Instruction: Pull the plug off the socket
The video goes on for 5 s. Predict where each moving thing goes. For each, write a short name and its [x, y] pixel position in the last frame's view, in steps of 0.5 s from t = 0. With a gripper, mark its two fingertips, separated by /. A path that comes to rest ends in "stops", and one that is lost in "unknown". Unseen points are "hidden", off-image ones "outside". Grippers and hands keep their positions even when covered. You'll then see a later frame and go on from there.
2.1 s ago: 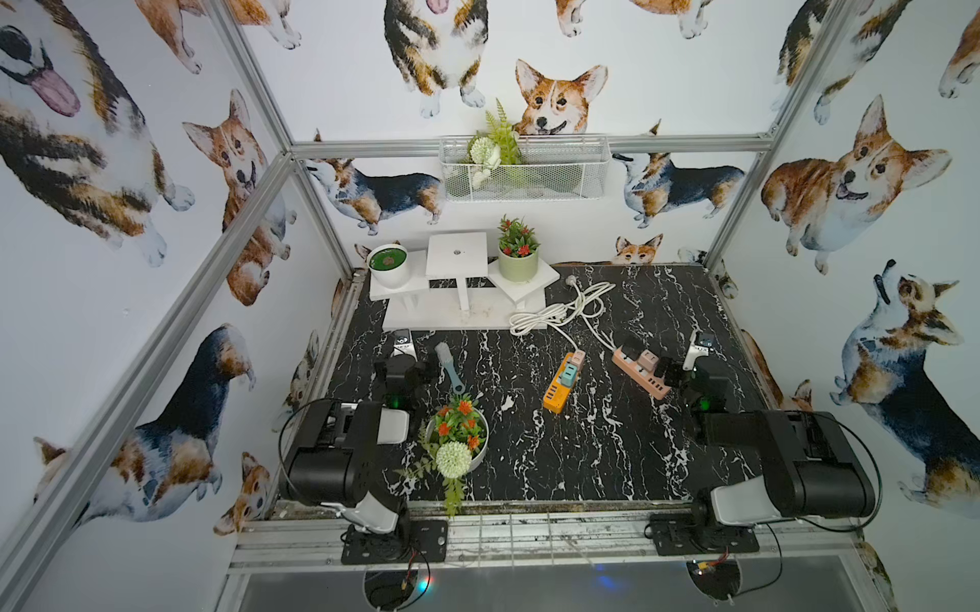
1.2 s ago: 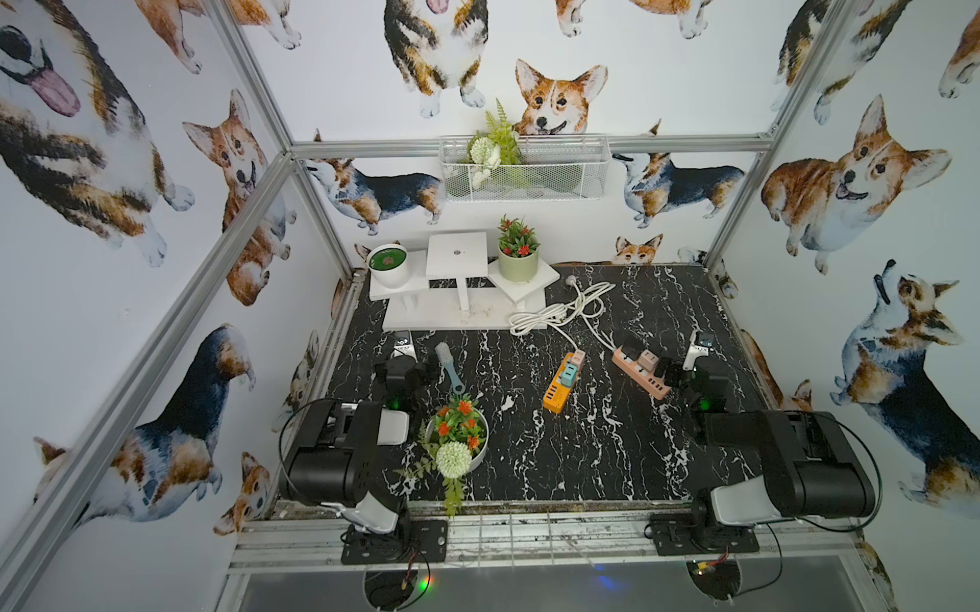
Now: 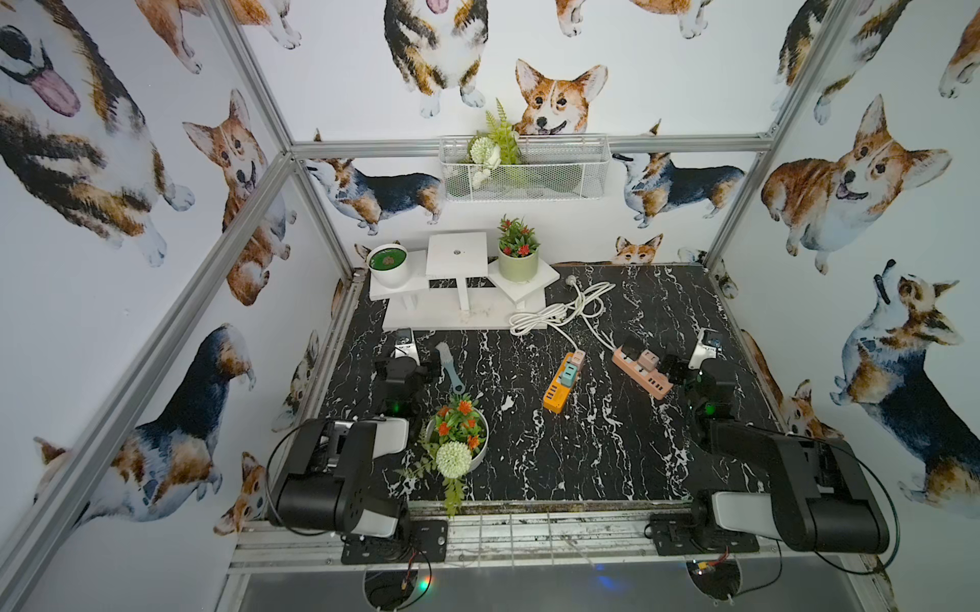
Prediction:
left gripper: [380, 358]/[436, 352] [371, 330]/[427, 318] [372, 257]/[433, 251] [383, 252]/[440, 246] [478, 289]/[499, 307] [537, 326]/[536, 358] [550, 361]/[543, 393] [571, 373]/[556, 412] [583, 363]/[563, 417] stops
right gripper: [666, 358]/[715, 363] [686, 343]/[733, 349] [732, 254]/[778, 282] [749, 236]/[796, 275] [710, 270]/[752, 314] [677, 295]/[719, 343] [657, 305]/[704, 354] [643, 314]/[690, 362] [635, 323]/[682, 367] [630, 328]/[678, 371] [625, 334]/[670, 377]

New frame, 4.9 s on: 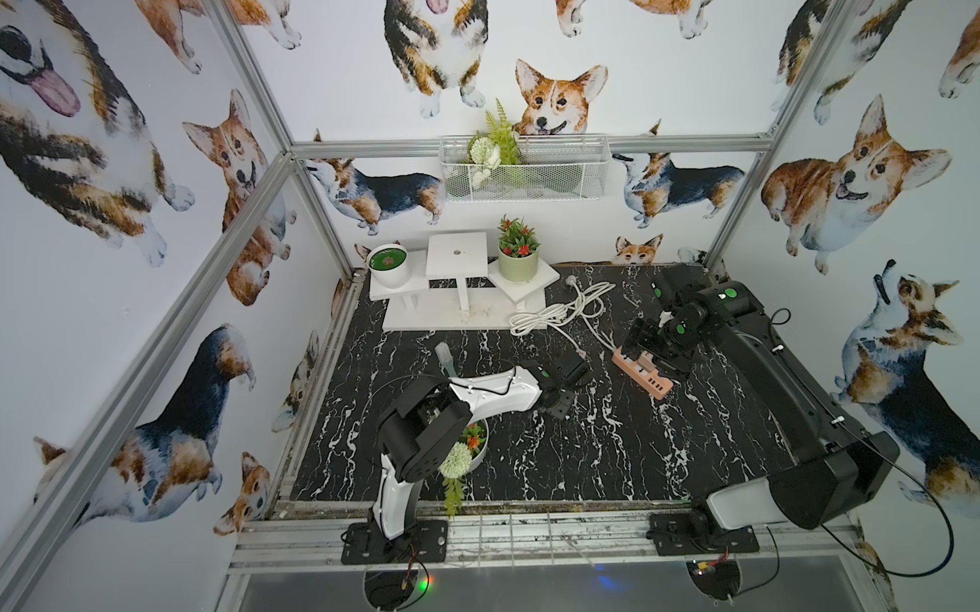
left gripper: [585, 364]/[560, 418] [562, 379]/[554, 418] [542, 395]/[550, 416] stops
right gripper: [626, 334]/[672, 376] [616, 340]/[654, 379] [597, 346]/[626, 378] [580, 349]/[606, 375] [574, 353]/[597, 376] [571, 360]/[591, 375] stops

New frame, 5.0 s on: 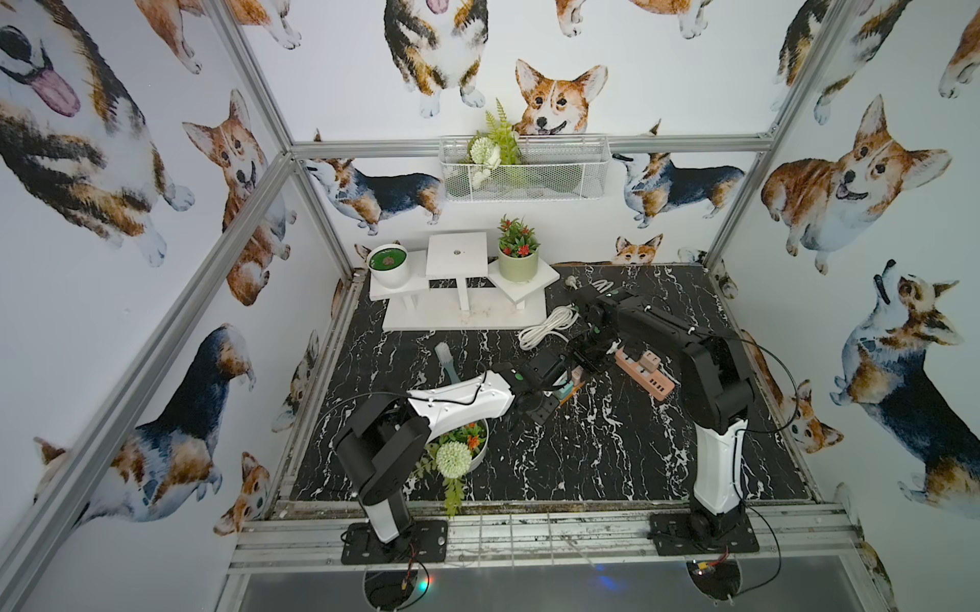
pink plug: [577, 370] [577, 370] [580, 372] [586, 370] [588, 369] [598, 355] [621, 358] [672, 383] [669, 409] [640, 429] [617, 445]
left gripper: [541, 395]/[550, 415] [544, 393]/[554, 412] [544, 393]/[556, 412] [547, 392]/[559, 410] [548, 392]/[560, 410] [548, 391]/[560, 410] [546, 391]/[556, 411] [540, 392]/[549, 415] [538, 384]/[541, 414] [536, 376]/[534, 412] [532, 373]/[529, 410]
right gripper: [571, 364]/[585, 375] [571, 364]/[585, 375] [574, 366]/[588, 376] [580, 363]/[594, 375] [583, 361]/[596, 373] [594, 347]/[606, 360] [620, 351]/[628, 365] [674, 376]/[677, 390] [673, 401]/[674, 416] [645, 421]/[644, 437] [622, 436]/[621, 454]

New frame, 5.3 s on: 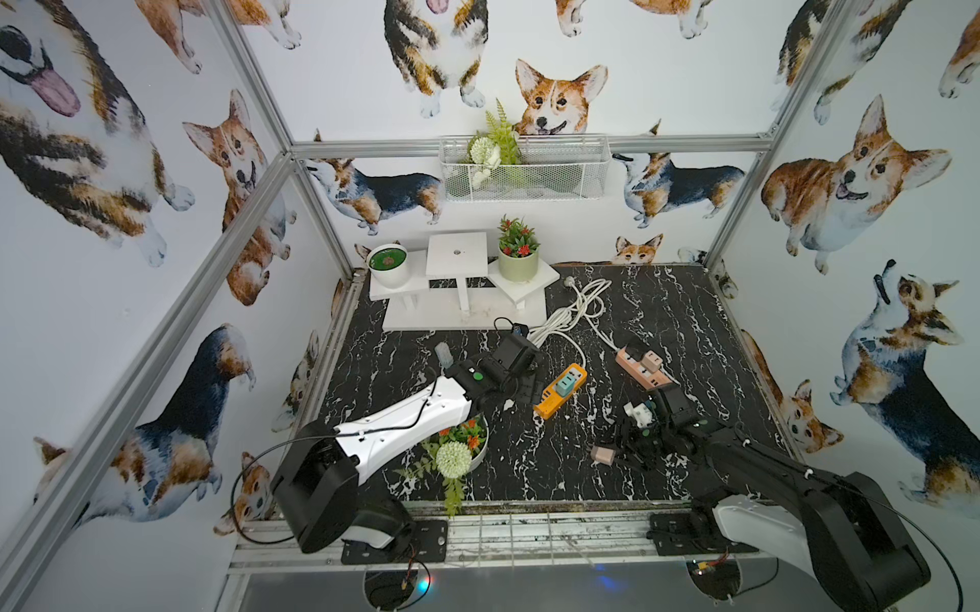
left gripper: [530, 372]/[525, 409] [533, 375]/[531, 410] [538, 378]/[538, 413] [542, 381]/[544, 415] [543, 384]/[548, 414] [543, 390]/[551, 414] stops
right gripper: [608, 445]/[606, 464] [621, 414]/[630, 444] [618, 382]/[637, 415] [594, 359]/[617, 390] [580, 353]/[603, 384] [570, 359]/[593, 385] [560, 369]/[582, 387] [557, 375]/[575, 389] stops

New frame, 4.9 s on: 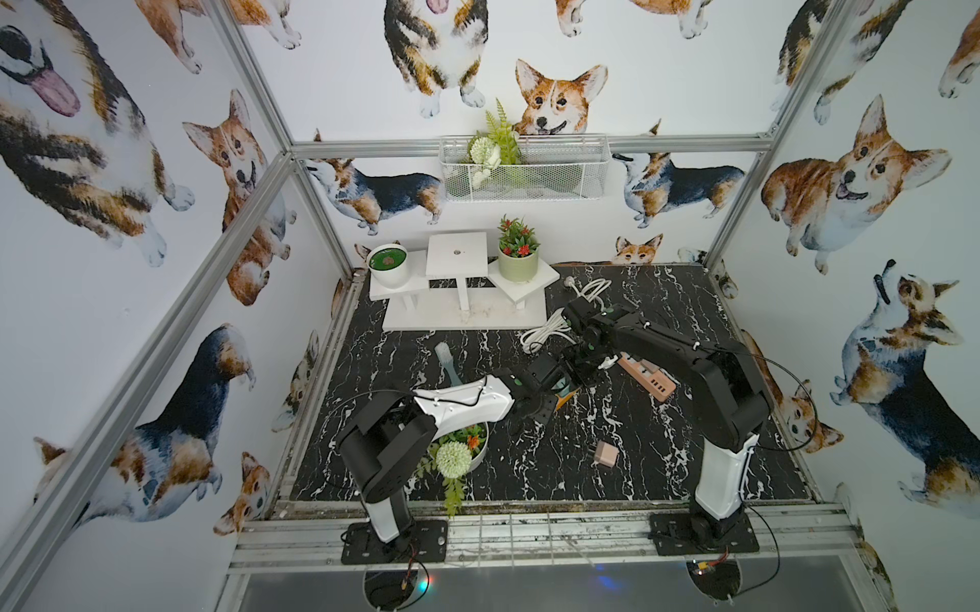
teal plug: [563, 386] [567, 386] [569, 383] [571, 382] [569, 386] [569, 386] [570, 386] [571, 381] [574, 375] [572, 392] [569, 415]
left gripper: [541, 393]/[550, 415] [543, 393]/[553, 414] [545, 391]/[556, 411] [547, 390]/[557, 410] [543, 393]/[554, 412] [542, 393]/[553, 412] [542, 393]/[553, 412] [543, 390]/[554, 410] [545, 386]/[556, 407] [543, 376]/[549, 400] [541, 363]/[540, 391]
right gripper: [559, 378]/[573, 390] [563, 379]/[575, 391] [564, 375]/[577, 387] [566, 374]/[578, 387] [567, 377]/[578, 390] [567, 377]/[578, 390] [567, 377]/[579, 390] [568, 372]/[580, 386] [571, 367]/[582, 381] [570, 383]/[580, 397] [568, 405]/[578, 420]

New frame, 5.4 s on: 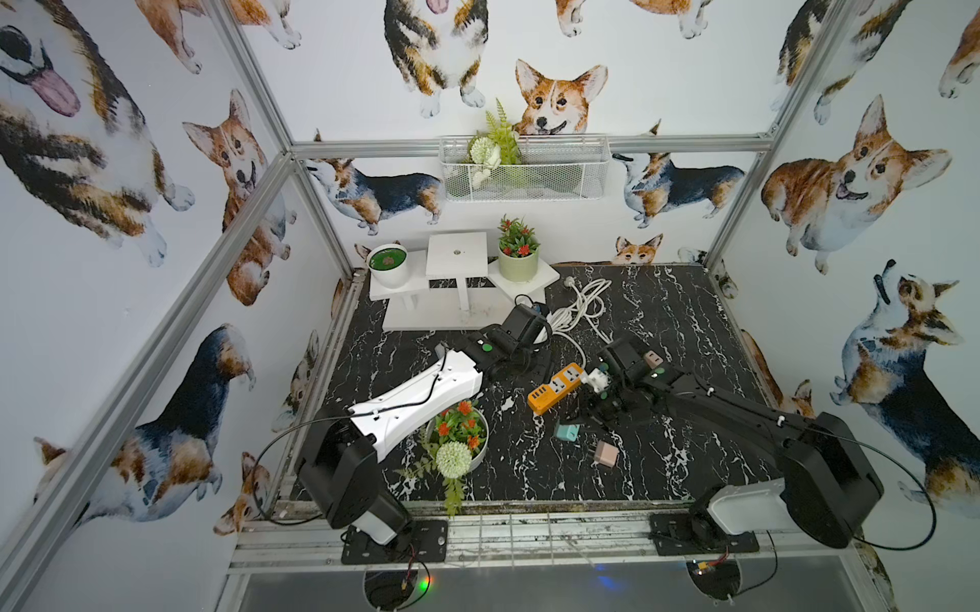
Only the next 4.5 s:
teal plug: [567, 433] [553, 452] stops
pink power strip with plugs: [646, 375] [646, 375] [646, 375] [646, 375] hidden [646, 375] [646, 375] [637, 379] [619, 385] [612, 387]
left gripper: [539, 353]/[533, 384] [531, 346]/[527, 378] [534, 347]/[531, 379] [534, 347]/[531, 379] [535, 346]/[532, 379] [541, 343]/[538, 376] [563, 348]/[558, 381] [578, 351]/[573, 385] stops
right gripper: [567, 422]/[576, 438] [554, 441]/[562, 457] [548, 446]/[557, 461] [546, 434]/[567, 455] [576, 400]/[605, 422] [657, 364]/[692, 396] [675, 352]/[710, 386] [656, 352]/[688, 383] [637, 367]/[668, 397] [634, 369]/[665, 401]

